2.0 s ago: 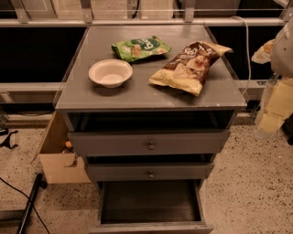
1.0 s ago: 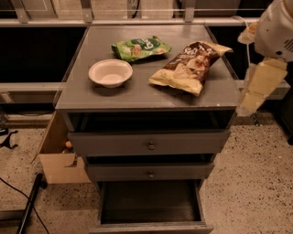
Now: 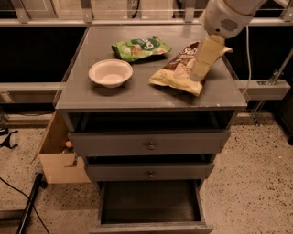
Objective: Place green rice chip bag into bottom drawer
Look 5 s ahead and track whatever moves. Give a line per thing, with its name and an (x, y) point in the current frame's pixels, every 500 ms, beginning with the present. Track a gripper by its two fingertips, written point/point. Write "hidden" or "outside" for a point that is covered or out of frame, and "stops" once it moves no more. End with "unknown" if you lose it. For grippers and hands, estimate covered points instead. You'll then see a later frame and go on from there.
robot gripper with yellow fingers: (200, 20)/(195, 80) (193, 17)/(184, 76) (185, 13)/(176, 72) (177, 9)/(169, 68) (172, 2)/(164, 65) (167, 1)/(161, 66) (163, 3)/(161, 67) (160, 1)/(159, 63) (159, 0)/(157, 59) (160, 0)/(157, 59) (159, 3)/(158, 60)

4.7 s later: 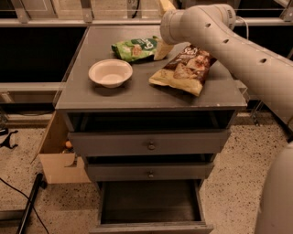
robot gripper with yellow fingers: (160, 0)/(157, 59) (159, 5)/(158, 61) (158, 6)/(158, 62) (158, 7)/(159, 62) (157, 12)/(159, 60) (157, 18)/(157, 57) (156, 21)/(157, 58) (155, 23)/(157, 61) (154, 24)/(156, 60) stops

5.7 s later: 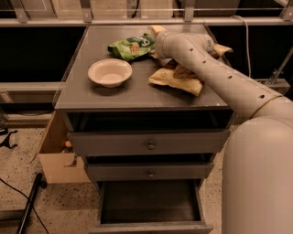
green rice chip bag: (134, 47) (133, 46) (133, 46) (134, 44) (136, 41) (139, 37) (145, 33) (153, 30) (164, 33) (174, 36) (183, 40)
robot gripper with yellow fingers: (150, 28)/(152, 55) (149, 36)/(151, 50) (149, 39)/(150, 47) (150, 37)/(150, 43) (151, 29)/(152, 35) (153, 22)/(155, 28) (160, 16)/(161, 22) (169, 13)/(170, 18) (181, 13)/(182, 19) (193, 14)/(194, 20) (205, 17)/(206, 23)

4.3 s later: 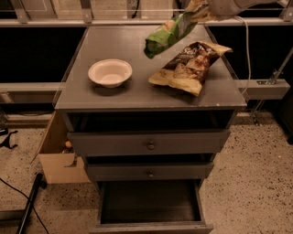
green rice chip bag: (171, 35) (180, 38) (189, 42) (195, 54) (209, 69) (217, 81) (225, 95) (233, 113) (239, 141) (230, 160) (222, 174)
robot gripper with yellow fingers: (189, 13)/(190, 19) (201, 16)/(202, 22) (213, 18)/(214, 26) (219, 27)/(220, 36) (231, 45)/(233, 53) (237, 63)/(240, 70) (245, 79)/(247, 86) (252, 99)/(255, 106) (259, 128)/(263, 135) (249, 148)/(253, 155) (239, 163)/(242, 169)

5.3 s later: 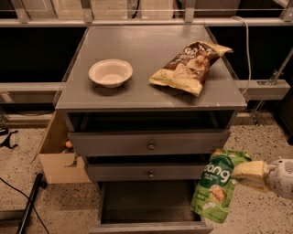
green rice chip bag: (218, 184) (215, 191) (212, 198) (207, 204) (205, 208) (201, 212) (191, 214) (183, 214) (177, 210) (174, 205) (170, 204)
robot gripper with yellow fingers: (232, 174)/(235, 180) (228, 182)/(231, 187) (224, 190)/(227, 195) (220, 196)/(222, 201) (217, 200)/(220, 205) (212, 205)/(215, 209) (202, 207)/(205, 212) (193, 208)/(195, 212) (185, 204)/(187, 208) (183, 201)/(184, 205) (179, 201)/(180, 205)

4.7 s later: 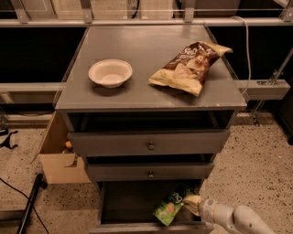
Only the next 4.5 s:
green rice chip bag: (174, 204) (168, 204) (165, 204) (162, 201) (159, 194) stops
robot gripper with yellow fingers: (183, 200)/(184, 204) (177, 201)/(179, 205) (174, 200)/(175, 203) (171, 196)/(172, 199) (168, 189)/(168, 192) stops

